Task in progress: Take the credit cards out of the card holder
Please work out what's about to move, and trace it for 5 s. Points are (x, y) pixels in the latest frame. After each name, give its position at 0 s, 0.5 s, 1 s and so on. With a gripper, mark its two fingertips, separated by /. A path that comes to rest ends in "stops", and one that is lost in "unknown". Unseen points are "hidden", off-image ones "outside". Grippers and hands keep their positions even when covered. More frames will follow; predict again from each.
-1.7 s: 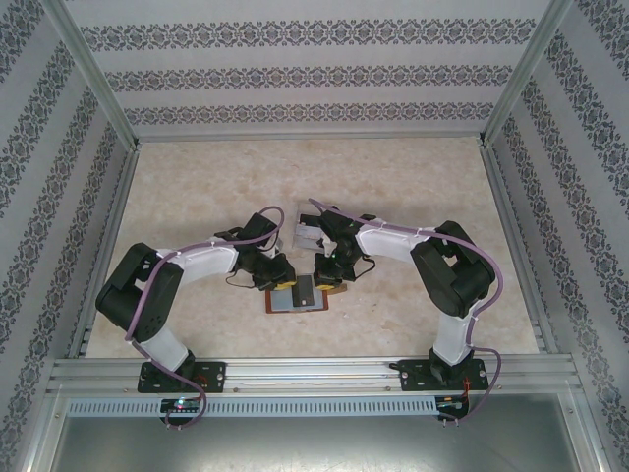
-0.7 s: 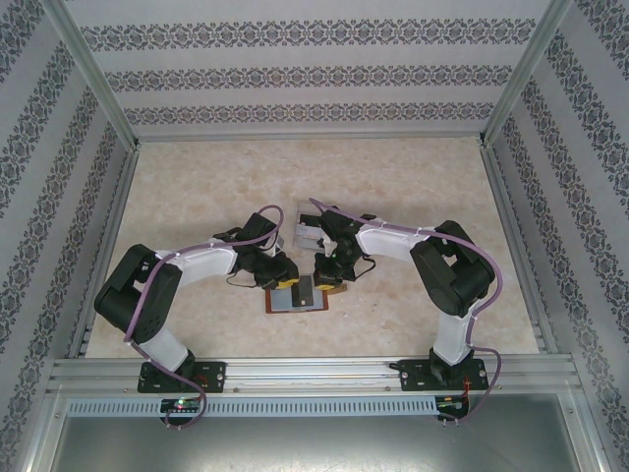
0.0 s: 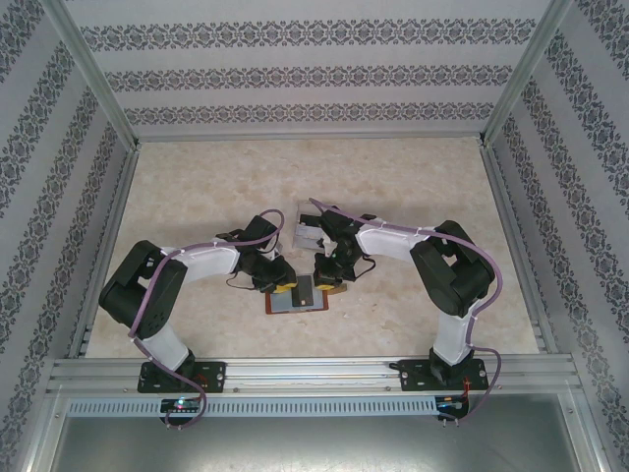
black credit card: (303, 291) (303, 291) (304, 290) (297, 291) (290, 293) (286, 294) (286, 294) (289, 293) (288, 289) (287, 281) (284, 262)
robot's left gripper: (292, 288)/(298, 285) (296, 286)/(300, 283) (298, 285)/(299, 285) (289, 284)/(290, 284) (282, 287)/(283, 287) (279, 287)/(280, 287) (279, 286)/(281, 286) (287, 283)/(289, 282) (288, 282)/(288, 282) (287, 270)/(287, 270) (290, 251)/(290, 251)
robot's right gripper: (315, 289)/(316, 289) (315, 289)/(316, 289) (315, 289)/(316, 289) (314, 288)/(316, 289) (315, 288)/(316, 289) (315, 288)/(316, 289) (315, 288)/(316, 289) (315, 289)/(316, 289) (311, 287)/(318, 288) (319, 282)/(327, 284) (328, 276)/(335, 277)

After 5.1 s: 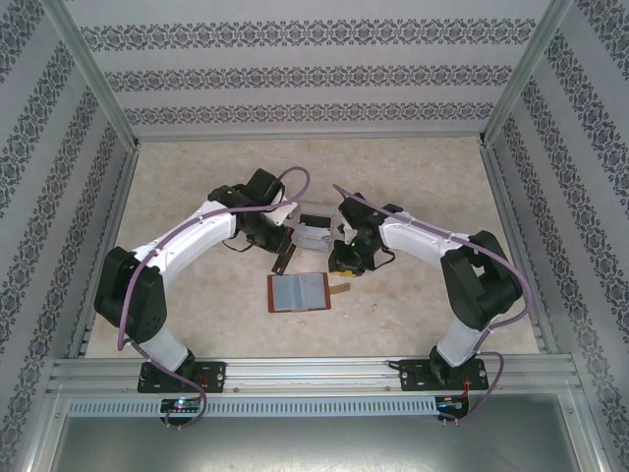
black credit card: (284, 258) (296, 239) (305, 226) (310, 219) (312, 218) (313, 218) (313, 218) (311, 219) (303, 220) stops
robot's left gripper: (290, 249)/(290, 249) (305, 234)/(305, 234) (313, 220)/(313, 220) (318, 216)/(318, 216) (320, 214)/(320, 214) (322, 208)/(322, 208) (325, 209)/(325, 209) (318, 219)/(318, 219) (311, 220)/(310, 225) (312, 205)/(312, 210) (309, 194)/(313, 198)
robot's right gripper: (330, 273)/(338, 275) (344, 268)/(352, 270) (348, 268)/(356, 270) (351, 272)/(359, 274) (351, 272)/(359, 275) (352, 272)/(359, 274) (352, 274)/(360, 276) (351, 274)/(359, 276) (351, 275)/(358, 277) (349, 274)/(357, 276) (344, 272)/(351, 274)

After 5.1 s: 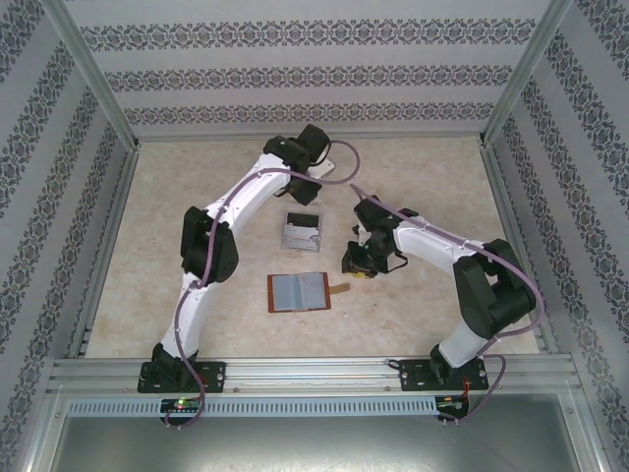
robot's left gripper: (306, 194)/(310, 198) (307, 210)/(312, 211) (312, 248)/(317, 248) (313, 272)/(319, 272) (322, 284)/(328, 283) (323, 291)/(330, 290) (320, 295)/(329, 294) (312, 293)/(321, 293) (300, 288)/(313, 290) (293, 287)/(315, 290) (285, 290)/(300, 293)
robot's right gripper: (343, 273)/(350, 275) (336, 281)/(344, 283) (339, 288)/(348, 290) (339, 290)/(346, 292) (340, 291)/(342, 292) (339, 292)/(342, 293) stops

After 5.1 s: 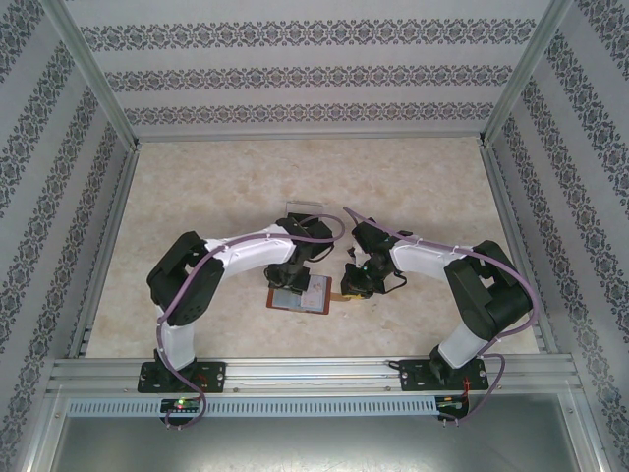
robot's left gripper: (283, 291)/(295, 293) (280, 296)/(280, 296) (273, 297)/(279, 298) (265, 288)/(279, 289) (281, 282)/(292, 281) (297, 292)/(302, 290) (304, 291)/(307, 290) (305, 293)/(308, 292) (303, 293)/(312, 290) (297, 294)/(307, 291) (295, 289)/(306, 286)
robot's right gripper: (341, 296)/(345, 297) (342, 295)/(344, 295) (340, 293)/(344, 293) (345, 290)/(352, 291) (336, 282)/(342, 283) (318, 286)/(323, 287) stops

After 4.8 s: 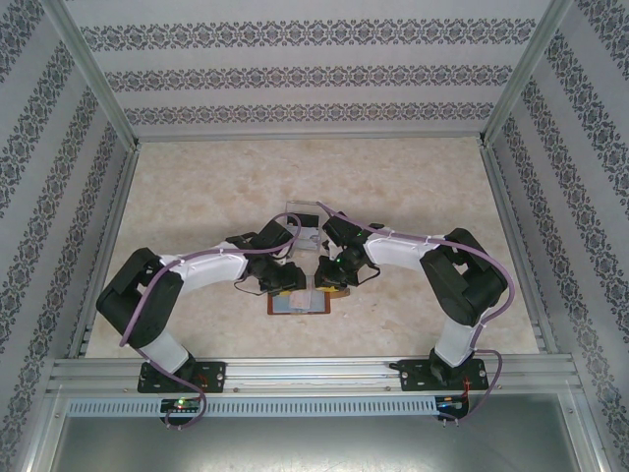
pale pink credit card: (300, 293) (301, 293) (302, 294) (302, 294) (302, 294) (302, 294) (303, 294) (303, 293) (299, 293) (289, 292) (283, 287)
robot's left gripper: (295, 293)/(306, 290) (296, 290)/(306, 287) (298, 295)/(308, 292) (299, 290)/(309, 287) (295, 291)/(306, 288) (295, 293)/(305, 290) (296, 295)/(304, 293) (298, 293)/(301, 292) (295, 291)/(296, 291) (286, 289)/(286, 289) (284, 281)/(284, 281)

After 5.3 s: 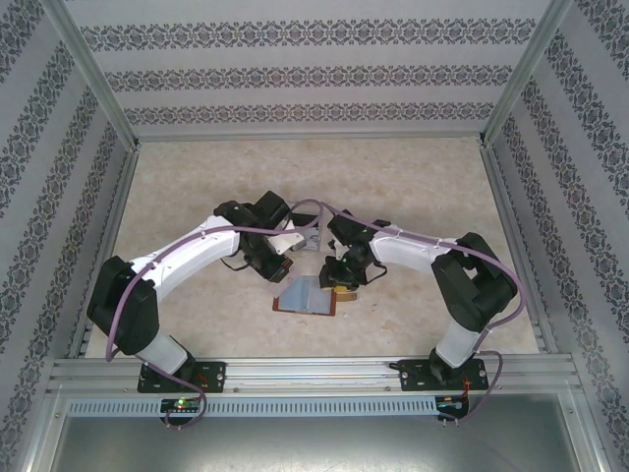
pale pink credit card: (282, 282) (274, 262) (279, 246) (295, 233) (301, 229) (302, 231) stops
robot's left gripper: (284, 278)/(284, 278) (286, 263)/(286, 263) (294, 229)/(294, 229) (306, 221)/(306, 221) (306, 223)/(306, 223) (305, 227)/(305, 227) (302, 231)/(302, 231) (301, 233)/(301, 234) (302, 222)/(301, 229) (304, 219)/(309, 230) (308, 224)/(313, 226)
robot's right gripper: (322, 289)/(332, 290) (341, 270)/(352, 273) (349, 272)/(360, 274) (352, 276)/(363, 279) (353, 276)/(364, 279) (354, 276)/(365, 279) (354, 276)/(365, 279) (354, 277)/(365, 280) (354, 276)/(365, 279) (348, 279)/(359, 282) (334, 282)/(342, 284)

